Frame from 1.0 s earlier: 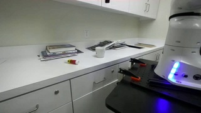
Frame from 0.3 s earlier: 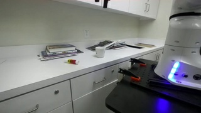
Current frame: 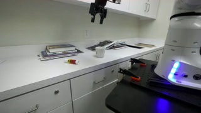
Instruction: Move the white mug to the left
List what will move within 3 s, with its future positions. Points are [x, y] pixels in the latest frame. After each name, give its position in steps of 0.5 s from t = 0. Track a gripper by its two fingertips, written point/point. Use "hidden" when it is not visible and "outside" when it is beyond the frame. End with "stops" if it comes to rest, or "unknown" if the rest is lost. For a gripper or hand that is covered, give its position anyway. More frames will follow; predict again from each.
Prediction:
white mug: [100, 52] [100, 52] [100, 52] [100, 52] [98, 51] [90, 51] [83, 52]
gripper: [100, 24]/[93, 23] [101, 39]/[94, 40] [99, 47]/[92, 48] [98, 53]/[94, 54] [97, 53]/[96, 53] [86, 51]/[85, 52] [80, 54]/[79, 54]

